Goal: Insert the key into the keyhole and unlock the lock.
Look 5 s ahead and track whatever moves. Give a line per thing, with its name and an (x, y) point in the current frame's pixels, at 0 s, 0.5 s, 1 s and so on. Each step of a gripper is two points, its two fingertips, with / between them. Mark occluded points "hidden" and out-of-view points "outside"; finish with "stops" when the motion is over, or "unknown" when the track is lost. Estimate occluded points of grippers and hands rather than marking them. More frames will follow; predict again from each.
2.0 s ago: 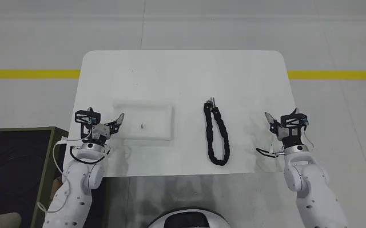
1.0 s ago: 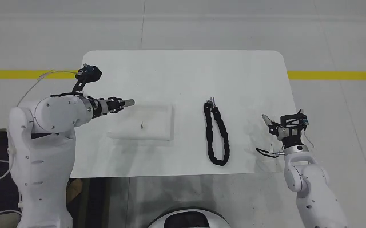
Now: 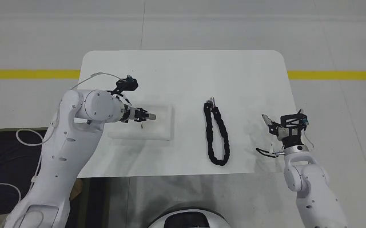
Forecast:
small metal key: (142, 125) (142, 125) (142, 125) (142, 123) (139, 116) (137, 109) (134, 104) stops
robot's left gripper: (126, 115)/(157, 117) (135, 121)/(149, 123) (136, 123)/(147, 124) (136, 122)/(146, 123) (139, 120)/(145, 120) (136, 114)/(136, 114) (133, 96)/(133, 96) (130, 100)/(130, 100) stops
robot's right gripper: (262, 116)/(299, 111) (262, 116)/(299, 111) (262, 116)/(299, 111) (262, 116)/(299, 111) (262, 116)/(299, 111) (262, 116)/(299, 111) (262, 116)/(299, 111) (262, 116)/(299, 111) (219, 111)/(248, 98) (210, 118)/(236, 108) (215, 112)/(224, 109)

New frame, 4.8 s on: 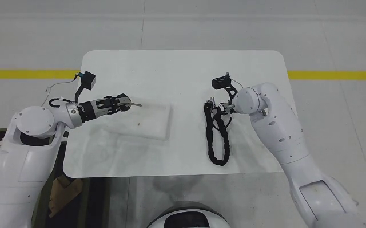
small metal key: (133, 104) (133, 104) (133, 104) (133, 104) (133, 104) (133, 104) (133, 104) (137, 93) (144, 92) (152, 106) (152, 106)
black sleeved chain lock: (217, 132) (217, 132) (217, 132) (214, 131) (208, 134) (188, 122) (187, 110) (186, 108) (184, 105) (173, 125) (175, 124)
white foam block: (138, 119) (138, 119) (138, 119) (138, 119) (138, 119) (132, 112) (128, 108) stops
robot's left gripper: (130, 100)/(130, 100) (130, 100)/(130, 100) (130, 100)/(130, 100) (130, 100)/(130, 100) (130, 100)/(130, 100) (130, 100)/(130, 100) (130, 100)/(130, 100) (133, 90)/(133, 90) (139, 89)/(139, 89) (147, 102)/(147, 102) (148, 104)/(148, 104)
robot's right gripper: (211, 114)/(232, 107) (213, 114)/(221, 111) (211, 116)/(220, 112) (214, 109)/(214, 109) (216, 108)/(217, 108) (189, 112)/(189, 112) (194, 93)/(194, 93) (188, 95)/(188, 95) (186, 93)/(185, 93) (176, 110)/(176, 110) (176, 112)/(176, 112)

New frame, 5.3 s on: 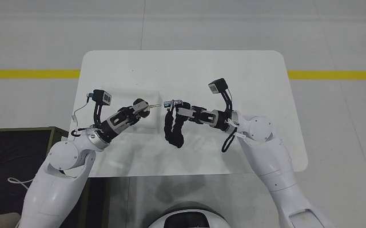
small metal key: (152, 107) (154, 107) (155, 108) (155, 109) (156, 111) (156, 113) (157, 116) (158, 117) stops
black sleeved chain lock: (176, 123) (174, 124) (174, 125) (171, 127) (170, 128) (172, 129) (175, 131) stops
robot's left gripper: (148, 103)/(148, 103) (149, 104)/(149, 104) (150, 105)/(150, 105) (151, 107)/(151, 106) (152, 107)/(152, 107) (153, 114)/(146, 107) (154, 120)/(146, 115) (155, 119)/(155, 119) (157, 121)/(157, 121) (157, 121)/(157, 122) (158, 117)/(158, 117)
robot's right gripper: (177, 111)/(177, 111) (176, 112)/(176, 112) (175, 113)/(175, 113) (172, 115)/(171, 115) (169, 116)/(169, 116) (177, 113)/(177, 113) (179, 117)/(179, 117) (177, 118)/(177, 118) stops

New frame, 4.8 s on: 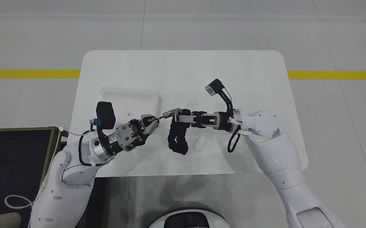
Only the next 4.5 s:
small metal key: (159, 118) (159, 119) (158, 121) (162, 112) (186, 95) (194, 89) (199, 88) (202, 87) stops
black sleeved chain lock: (178, 131) (177, 131) (178, 131) (181, 125) (198, 112) stops
robot's left gripper: (159, 120)/(159, 120) (160, 119)/(161, 119) (159, 122)/(159, 122) (127, 103)/(149, 126) (146, 110)/(152, 131) (142, 107)/(148, 128) stops
robot's right gripper: (178, 119)/(177, 119) (177, 118)/(177, 118) (177, 119)/(177, 119) (184, 110)/(184, 110) (201, 100)/(201, 100) (206, 97)/(207, 97) (208, 99)/(213, 101) (210, 103)/(222, 109) stops

